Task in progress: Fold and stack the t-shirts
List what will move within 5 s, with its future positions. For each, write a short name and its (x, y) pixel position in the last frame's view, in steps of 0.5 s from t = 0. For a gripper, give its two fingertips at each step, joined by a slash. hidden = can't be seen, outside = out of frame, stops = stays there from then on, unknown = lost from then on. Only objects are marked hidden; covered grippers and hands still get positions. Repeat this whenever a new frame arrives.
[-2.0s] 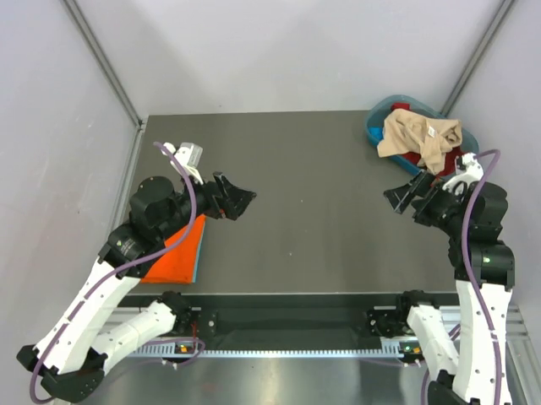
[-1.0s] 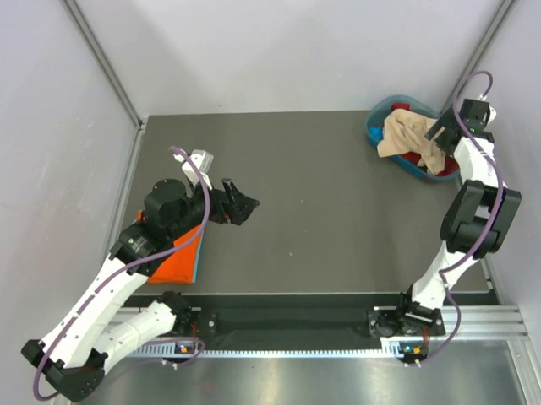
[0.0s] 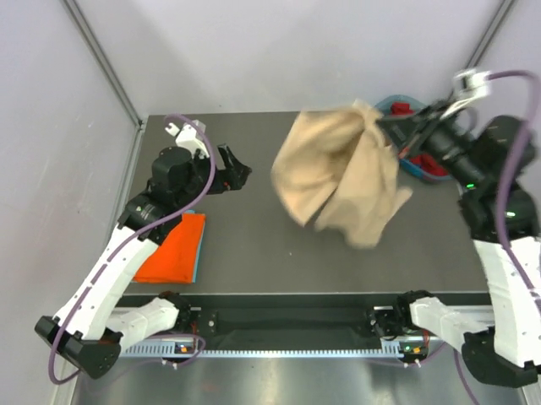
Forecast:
beige t-shirt: (341, 173) (314, 245) (314, 245) (314, 245) (314, 245) (312, 229) (310, 210) stops
robot's left gripper: (224, 172)/(250, 169) (231, 221)/(252, 219) (277, 269)/(289, 275) (295, 278)/(311, 288) (273, 238)/(289, 241) (277, 226)/(280, 227) (270, 161)/(275, 160) (262, 205)/(274, 207) (264, 246)/(275, 248) (278, 254)/(289, 258) (262, 239)/(274, 240)
robot's right gripper: (376, 118)/(376, 118) (329, 213)/(347, 214) (377, 210)/(393, 221) (385, 216)/(398, 228) (387, 216)/(399, 229) (389, 213)/(401, 225) (393, 209)/(405, 222) (395, 199)/(404, 211) (385, 207)/(392, 215) (385, 211)/(393, 220) (385, 211)/(393, 219)

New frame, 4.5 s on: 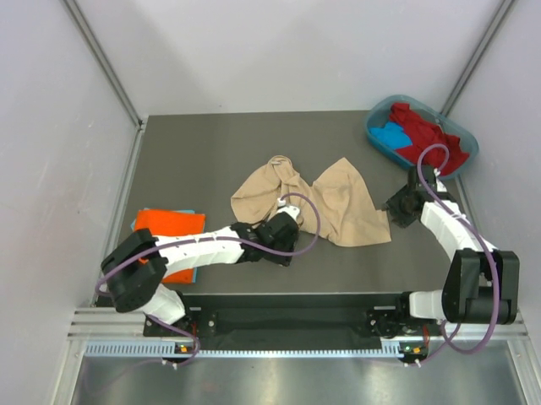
robot's left gripper: (279, 254)/(290, 258) (259, 237)/(271, 238) (253, 246)/(265, 245) (254, 235)/(254, 235) (240, 232)/(240, 232) (264, 245)/(273, 250) (275, 265)/(282, 272) (283, 267)/(286, 269) (267, 213)/(268, 214) (272, 268)/(278, 275) (276, 271)/(283, 277)
robot's right gripper: (385, 211)/(393, 219) (385, 210)/(393, 219) (358, 209)/(369, 217) (321, 226)/(335, 231) (357, 224)/(357, 224) (351, 219)/(355, 221) (360, 208)/(368, 213) (368, 207)/(376, 212) (367, 189)/(376, 195) (366, 193)/(375, 198) (366, 197)/(375, 202)

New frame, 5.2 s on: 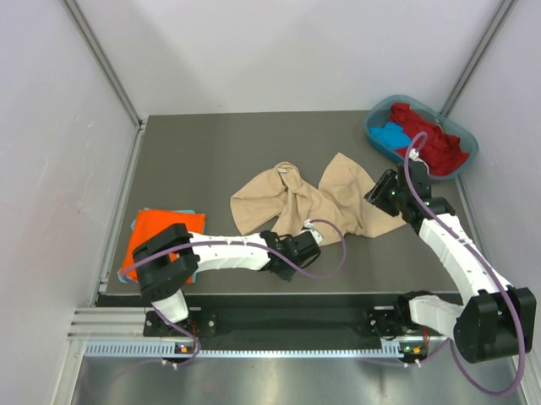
beige t-shirt: (313, 207) (313, 207) (313, 207) (314, 206) (316, 204) (317, 202) (317, 201) (316, 202) (315, 202) (315, 198) (315, 193)
robot's left gripper: (283, 270)/(284, 272) (272, 255)/(272, 255) (270, 266)/(277, 271) (274, 268)/(278, 272) (264, 251)/(264, 251) (232, 170)/(232, 170) (221, 171)/(221, 171) (222, 173)/(222, 173) (224, 188)/(224, 188) stops
robot's right gripper: (367, 197)/(376, 202) (368, 196)/(377, 202) (366, 197)/(375, 202) (366, 197)/(375, 202) (365, 196)/(376, 202) (364, 179)/(376, 186) (397, 206)/(409, 215) (398, 219)/(410, 230) (400, 195)/(408, 203) (389, 194)/(396, 201) (399, 201)/(399, 201)

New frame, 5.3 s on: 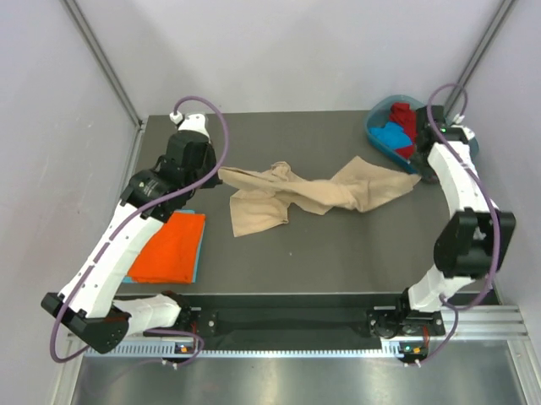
beige t-shirt: (314, 191) (313, 197) (315, 206) (315, 208) (315, 208) (320, 203) (334, 197) (349, 206) (322, 229) (314, 235) (314, 235)
robot's left gripper: (214, 170)/(214, 170) (215, 177)/(215, 177) (224, 236)/(224, 236) (228, 237)/(228, 237) (228, 237)/(228, 237) (228, 234)/(228, 234) (213, 122)/(213, 122) (182, 135)/(182, 135) (219, 187)/(219, 187) (218, 191)/(218, 191) (231, 189)/(231, 189)
robot's right gripper: (422, 175)/(422, 175) (424, 176)/(424, 176) (398, 176)/(410, 182) (376, 171)/(387, 175) (379, 171)/(389, 175) (385, 173)/(385, 173) (459, 89)/(459, 89) (515, 116)/(515, 116) (385, 146)/(385, 146) (364, 153)/(376, 158) (384, 255)/(392, 263)

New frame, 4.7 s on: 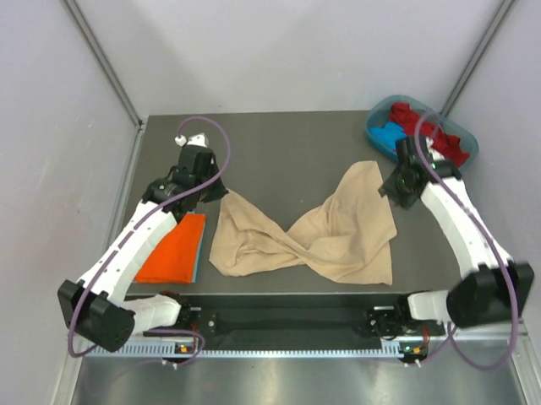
beige t-shirt: (314, 235) (314, 235) (314, 235) (314, 235) (312, 233) (321, 230) (359, 233) (379, 243) (331, 159) (309, 85) (308, 162)
robot's left gripper: (224, 189)/(224, 189) (233, 191)/(233, 191) (233, 193)/(233, 193) (233, 193)/(233, 193) (233, 193)/(233, 193) (233, 162)/(233, 162) (170, 128)/(170, 128) (196, 131)/(196, 131) (231, 102)/(231, 102) (173, 39)/(173, 39) (210, 189)/(210, 189)
robot's right gripper: (384, 196)/(394, 203) (381, 279)/(389, 288) (379, 273)/(386, 284) (383, 273)/(388, 282) (382, 279)/(383, 281) (406, 208)/(406, 208) (517, 147)/(517, 147) (523, 148)/(523, 148) (381, 71)/(381, 71) (466, 20)/(466, 20) (404, 189)/(404, 189)

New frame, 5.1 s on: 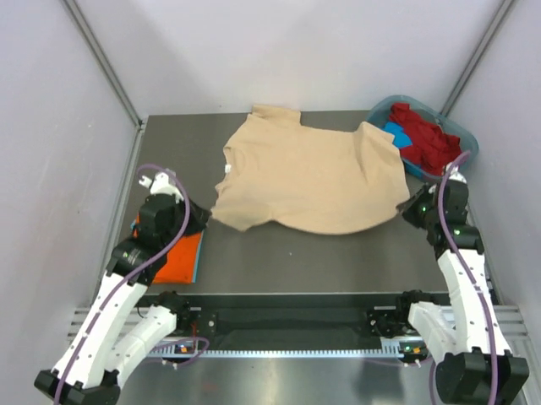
beige t-shirt: (308, 175) (305, 193) (304, 196) (304, 198) (303, 202) (303, 203) (303, 203) (303, 197) (304, 186) stops
robot's left gripper: (209, 211)/(209, 211) (205, 238)/(205, 238) (199, 246)/(199, 246) (194, 248)/(194, 248) (190, 252)/(190, 252) (190, 252)/(190, 252) (199, 248)/(199, 248) (217, 204)/(217, 204) (227, 174)/(227, 174) (222, 178)/(222, 178) (227, 169)/(227, 169)
robot's right gripper: (400, 207)/(400, 207) (404, 236)/(404, 236) (407, 248)/(407, 248) (407, 254)/(407, 254) (407, 260)/(407, 260) (409, 259)/(409, 259) (401, 258)/(401, 258) (407, 233)/(407, 233) (413, 209)/(413, 209) (415, 210)/(415, 210) (403, 212)/(403, 212)

